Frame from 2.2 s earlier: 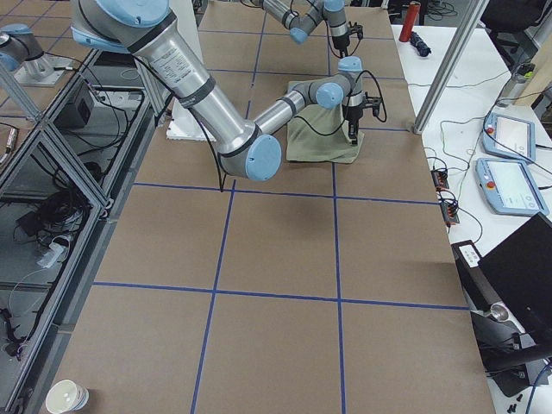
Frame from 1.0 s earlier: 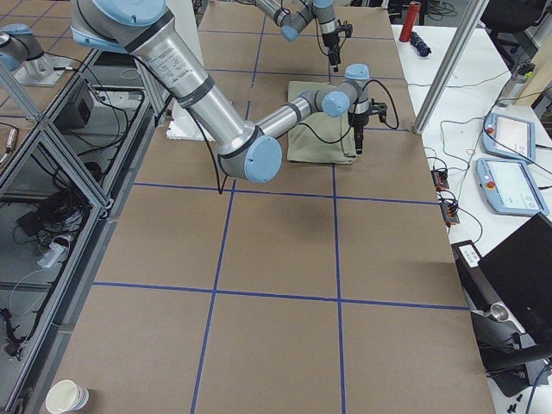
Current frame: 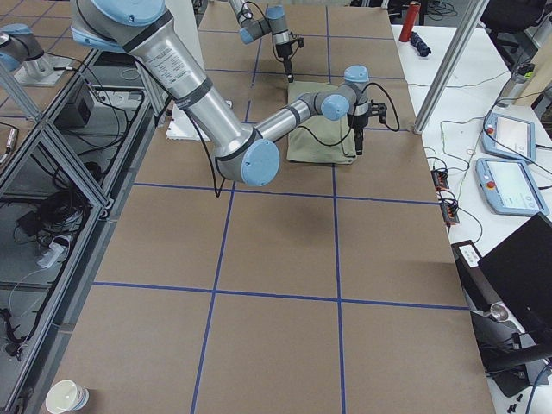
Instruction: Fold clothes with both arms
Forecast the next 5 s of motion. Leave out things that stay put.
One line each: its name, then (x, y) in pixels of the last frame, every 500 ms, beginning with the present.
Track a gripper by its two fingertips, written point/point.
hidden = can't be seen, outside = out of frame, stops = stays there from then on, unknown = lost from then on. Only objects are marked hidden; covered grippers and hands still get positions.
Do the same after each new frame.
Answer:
olive green shirt: (322, 122) (322, 122) (323, 121) (325, 118) (329, 115) (341, 109) (352, 103) stops
robot's left gripper: (292, 81)/(292, 84) (291, 88)/(290, 90) (291, 90)/(291, 91) (298, 86)/(298, 86) (333, 79)/(333, 80) (365, 74)/(364, 75) (379, 67)/(378, 71) (373, 56)/(369, 65) stops
robot's right gripper: (358, 140)/(359, 155) (358, 141)/(359, 155) (358, 140)/(359, 155) (358, 142)/(358, 156) (357, 143)/(357, 157) (356, 144)/(357, 158) (357, 138)/(357, 153) (354, 118)/(351, 133) (346, 119)/(343, 131) (343, 124)/(342, 133) (342, 128)/(341, 133)

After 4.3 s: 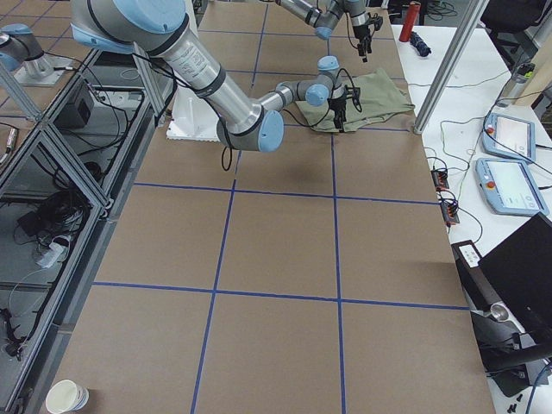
olive green shirt: (354, 103) (354, 103) (354, 103) (351, 104) (341, 112) (331, 119) (322, 125) (321, 126) stops
robot's right gripper: (344, 122)/(342, 133) (342, 127)/(341, 133) (341, 128)/(340, 134) (340, 131)/(340, 131) (338, 127)/(338, 128) (310, 128)/(310, 128) (284, 137)/(283, 138) (278, 134)/(277, 141) (271, 121)/(272, 134) (261, 128)/(265, 138) (259, 133)/(264, 140)

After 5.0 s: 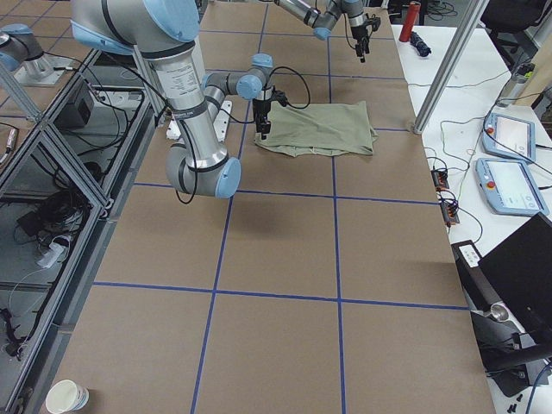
robot's right gripper: (259, 133)/(264, 140) (257, 134)/(261, 139) (261, 136)/(261, 137) (257, 144)/(257, 145) (243, 148)/(243, 149) (253, 137)/(253, 145) (264, 134)/(267, 144) (260, 140)/(264, 150) (261, 148)/(265, 158) (263, 163)/(267, 172) (273, 156)/(276, 165)

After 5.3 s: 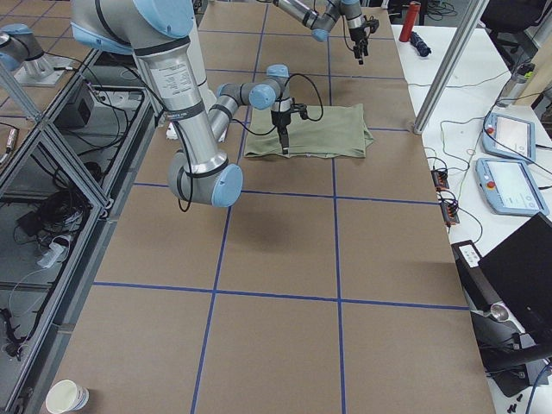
robot's left gripper: (366, 58)/(361, 66) (366, 58)/(361, 66) (366, 59)/(361, 67) (365, 59)/(361, 67) (365, 60)/(360, 68) (363, 63)/(358, 71) (363, 63)/(358, 71) (363, 63)/(358, 71) (363, 63)/(358, 71) (361, 66)/(356, 73) (338, 77)/(338, 81)
robot's right gripper: (283, 144)/(286, 155) (289, 146)/(292, 157) (294, 161)/(298, 170) (306, 161)/(310, 172) (323, 141)/(327, 153) (326, 145)/(330, 157) (325, 147)/(329, 158) (324, 147)/(328, 159) (325, 163)/(330, 174) (334, 172)/(342, 184) (326, 151)/(327, 168)

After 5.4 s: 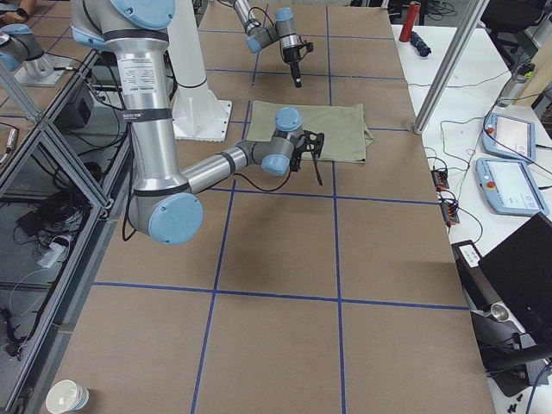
robot's left gripper: (298, 89)/(299, 89) (266, 95)/(269, 97) (255, 100)/(258, 103) (257, 102)/(261, 104) stops
robot's right gripper: (303, 148)/(298, 168) (285, 143)/(278, 163) (282, 136)/(273, 155) (281, 135)/(273, 154) (281, 135)/(273, 154) (281, 135)/(273, 154) (281, 135)/(273, 154) (280, 136)/(272, 155) (275, 138)/(263, 154) (267, 135)/(253, 148) (262, 135)/(248, 147)

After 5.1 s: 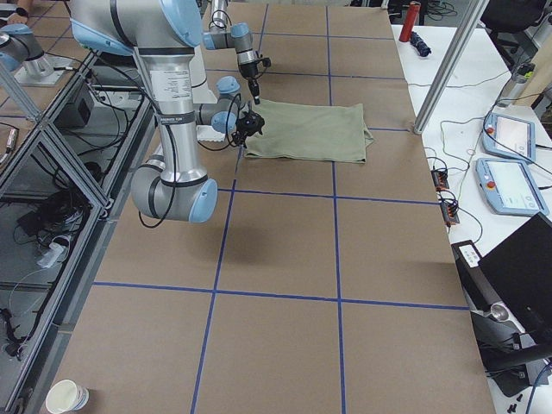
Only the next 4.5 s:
olive green shirt: (309, 132) (309, 132) (309, 131) (309, 131) (306, 129) (302, 128) (299, 127) (298, 126) (302, 126) (305, 126)
robot's left gripper: (258, 105)/(258, 106) (258, 105)/(258, 106) (258, 105)/(258, 105) (258, 105)/(258, 105) (255, 100)/(255, 100) (244, 71)/(244, 71) (270, 75)/(270, 75) (301, 87)/(301, 87) (315, 94)/(315, 95) (322, 95)/(323, 95)
robot's right gripper: (261, 135)/(247, 148) (260, 137)/(247, 149) (261, 135)/(249, 147) (259, 137)/(254, 141) (258, 129)/(257, 130) (250, 102)/(249, 103) (267, 104)/(266, 105) (296, 118)/(296, 119) (315, 129)/(314, 130) (321, 129)/(321, 131)

